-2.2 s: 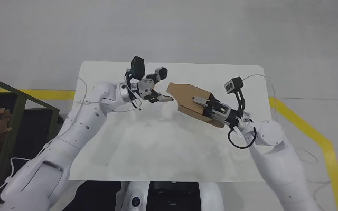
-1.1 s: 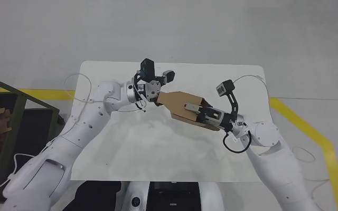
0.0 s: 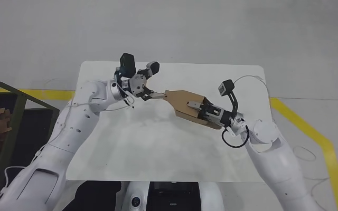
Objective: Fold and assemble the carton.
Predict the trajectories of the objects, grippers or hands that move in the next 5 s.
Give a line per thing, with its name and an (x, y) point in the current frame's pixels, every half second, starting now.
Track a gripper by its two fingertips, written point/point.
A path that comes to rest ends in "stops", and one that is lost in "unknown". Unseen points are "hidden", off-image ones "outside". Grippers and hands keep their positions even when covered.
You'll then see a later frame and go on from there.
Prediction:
brown cardboard carton: (193, 108) (194, 109) (195, 110) (194, 111) (193, 110) (192, 111) (183, 114) (182, 117) (181, 119) stops
robot's left gripper: (159, 64)/(166, 98) (166, 70)/(172, 102) (172, 75)/(177, 106) (175, 76)/(179, 107) (176, 76)/(179, 108) (160, 73)/(166, 103) (158, 86)/(163, 115) (156, 92)/(161, 120) (159, 95)/(161, 125) (167, 98)/(165, 128) (172, 103)/(168, 131)
robot's right gripper: (187, 102)/(187, 102) (188, 104)/(188, 104) (187, 104)/(187, 104) (185, 105)/(185, 105) (184, 105)/(184, 105) (183, 106)/(183, 106) (174, 110)/(174, 110) (169, 110)/(172, 116) (179, 112)/(181, 121) (195, 116)/(191, 120) (201, 115)/(194, 120)

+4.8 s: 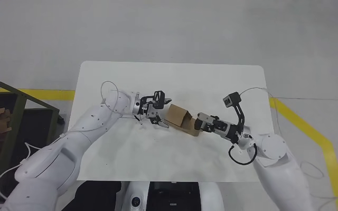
brown cardboard carton: (181, 120) (181, 120) (181, 120) (182, 121) (183, 124) stops
robot's left gripper: (171, 100)/(168, 129) (169, 106)/(165, 134) (170, 101)/(166, 130) (174, 104)/(169, 132) (172, 110)/(166, 138) (174, 107)/(168, 136) (174, 107)/(168, 136) (173, 107)/(168, 137) (173, 109)/(167, 139) (175, 109)/(170, 138) (176, 108)/(172, 137)
robot's right gripper: (200, 115)/(193, 120) (198, 116)/(191, 121) (196, 114)/(189, 120) (199, 113)/(192, 119) (194, 114)/(188, 120) (196, 112)/(189, 118) (197, 112)/(190, 118) (197, 112)/(190, 118) (197, 112)/(190, 118) (197, 112)/(190, 118) (189, 113)/(188, 114)

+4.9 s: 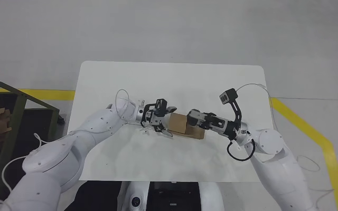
robot's right gripper: (191, 112)/(188, 115) (195, 124)/(195, 124) (194, 133)/(194, 133) (191, 137)/(191, 137) (188, 130)/(188, 130) (184, 129)/(184, 129) (182, 128)/(182, 128) (189, 130)/(189, 130) (196, 123)/(196, 123) (191, 126)/(191, 126) (185, 126)/(185, 126)

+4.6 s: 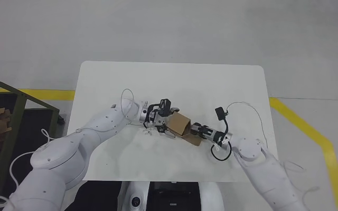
robot's right gripper: (190, 126)/(190, 126) (184, 125)/(184, 125) (181, 124)/(181, 124) (188, 124)/(188, 124) (196, 133)/(197, 133) (190, 129)/(190, 129) (186, 126)/(186, 126) (183, 126)/(183, 126) (182, 124)/(182, 125) (187, 125)/(187, 125) (200, 134)/(201, 135)

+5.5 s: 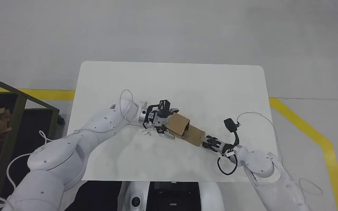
brown cardboard carton: (184, 129) (184, 129) (183, 129) (181, 128) (179, 127) (178, 125) stops
robot's right gripper: (200, 137)/(203, 139) (197, 138)/(199, 139) (192, 138)/(193, 139) (189, 136)/(190, 137) (185, 131)/(188, 135) (186, 126)/(187, 131) (188, 126)/(188, 129) (188, 125)/(188, 128) (189, 126)/(189, 129) (188, 126)/(189, 128) (185, 126)/(187, 128)

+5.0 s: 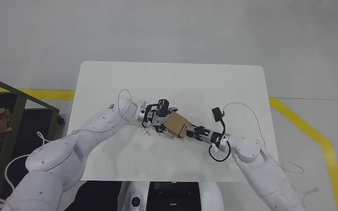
robot's left gripper: (177, 110)/(173, 138) (177, 109)/(172, 138) (177, 110)/(172, 138) (176, 109)/(172, 138) (177, 110)/(172, 138) (177, 110)/(173, 138) (174, 108)/(171, 137) (164, 103)/(163, 131) (158, 97)/(159, 125) (163, 99)/(164, 127) (173, 104)/(171, 133)
robot's right gripper: (185, 126)/(187, 128) (185, 126)/(186, 128) (182, 125)/(183, 126) (185, 125)/(186, 128) (183, 129)/(184, 130) (179, 127)/(180, 129) (182, 126)/(187, 133) (183, 130)/(188, 138) stops

